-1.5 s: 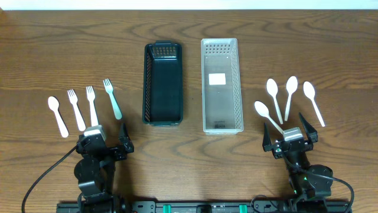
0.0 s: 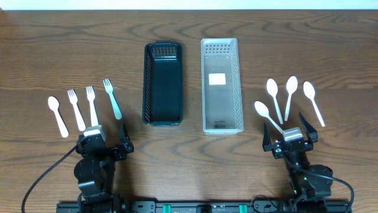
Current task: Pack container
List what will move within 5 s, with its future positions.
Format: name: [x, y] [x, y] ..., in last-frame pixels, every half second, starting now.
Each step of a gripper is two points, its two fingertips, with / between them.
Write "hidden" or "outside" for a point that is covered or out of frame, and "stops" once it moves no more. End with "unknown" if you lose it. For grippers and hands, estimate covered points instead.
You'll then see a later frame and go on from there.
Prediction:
robot's left gripper: [93, 126]/[123, 121] [93, 126]/[123, 121] [93, 126]/[123, 121] [93, 126]/[123, 121] [93, 126]/[122, 121] [96, 129]/[123, 123] [99, 135]/[126, 127] stops
robot's right gripper: [265, 123]/[298, 114] [265, 123]/[298, 114] [265, 123]/[298, 114] [262, 123]/[290, 121] [261, 112]/[289, 112] [272, 101]/[302, 102] [302, 101]/[333, 108] [305, 103]/[334, 101] [307, 103]/[334, 100] [304, 102]/[328, 99] [303, 102]/[323, 100]

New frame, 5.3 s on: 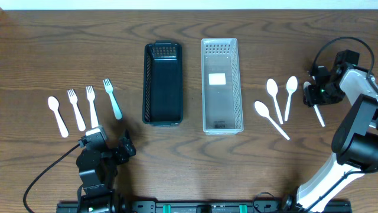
white plastic spoon: [314, 102] [314, 102] [313, 102] [311, 101] [310, 99] [311, 76] [234, 36] [228, 57] [221, 79] [216, 87] [213, 89]
robot's right gripper: [306, 102]/[319, 100] [306, 101]/[316, 100] [309, 101]/[314, 101] [310, 101]/[312, 101] [310, 100]/[311, 100] [310, 75]/[310, 75] [232, 37]/[233, 36] [217, 57]/[217, 57] [221, 75]/[221, 75] [216, 81]/[221, 81] [215, 75]/[230, 72]

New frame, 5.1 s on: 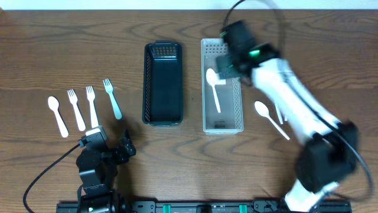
white plastic spoon: [290, 96] [290, 96] [290, 96] [290, 96] [290, 96] [290, 96] [291, 94] [291, 84] [250, 61] [225, 74] [220, 85]
robot's right gripper: [224, 66]/[242, 63] [300, 72]/[325, 81] [285, 87]/[307, 95] [283, 89]/[303, 96] [283, 93]/[298, 98] [287, 95]/[293, 97] [289, 96]/[292, 96] [290, 88]/[291, 89] [246, 53]/[246, 53] [219, 73]/[220, 73] [220, 81]/[223, 81]

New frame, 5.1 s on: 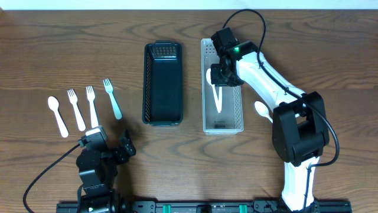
white plastic spoon: hidden hidden [275, 99] [275, 99] [275, 99] [275, 99] [275, 99] [275, 99] [275, 98] [276, 98] [250, 87]
robot's right gripper: [218, 81]/[224, 81] [219, 84]/[228, 83] [275, 68]/[299, 65] [272, 94]/[294, 87] [269, 101]/[289, 94] [270, 103]/[288, 98] [270, 103]/[288, 99] [276, 103]/[283, 101] [278, 102]/[281, 102] [278, 102]/[278, 102] [253, 64]/[253, 64]

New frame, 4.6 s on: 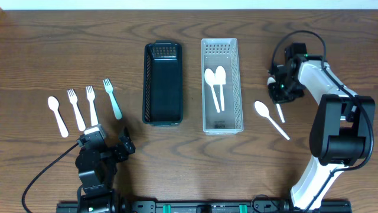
white plastic spoon: [276, 98] [243, 85] [210, 72] [214, 86] [216, 92] stops
robot's right gripper: [276, 100]/[276, 100] [239, 60]/[240, 60] [211, 74]/[212, 74] [216, 87]/[216, 87] [212, 89]/[219, 89] [238, 72]/[263, 66] [264, 102]/[295, 95] [272, 122]/[298, 113] [268, 125]/[290, 115] [263, 122]/[285, 108] [263, 121]/[285, 107]

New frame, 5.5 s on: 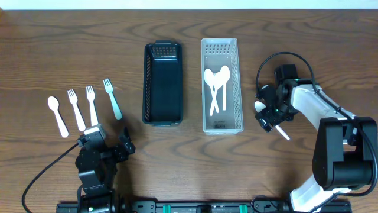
white plastic spoon: [270, 119] [270, 119] [271, 118] [271, 118] [270, 106] [255, 82] [226, 68] [223, 90] [221, 96] stops
robot's left gripper: [98, 132]/[125, 124] [98, 132]/[125, 124] [98, 132]/[125, 124] [98, 132]/[125, 124] [98, 132]/[125, 124] [98, 132]/[125, 124] [98, 132]/[125, 124] [98, 132]/[125, 124] [98, 132]/[125, 125] [84, 129]/[114, 118] [79, 93]/[108, 81]
robot's right gripper: [263, 126]/[284, 113] [263, 124]/[279, 114] [266, 120]/[275, 115] [269, 119]/[271, 117] [268, 118]/[268, 118] [252, 61]/[252, 61] [225, 69]/[225, 69] [222, 90]/[223, 90] [217, 88]/[225, 88] [243, 52]/[267, 52] [269, 71]/[293, 75]

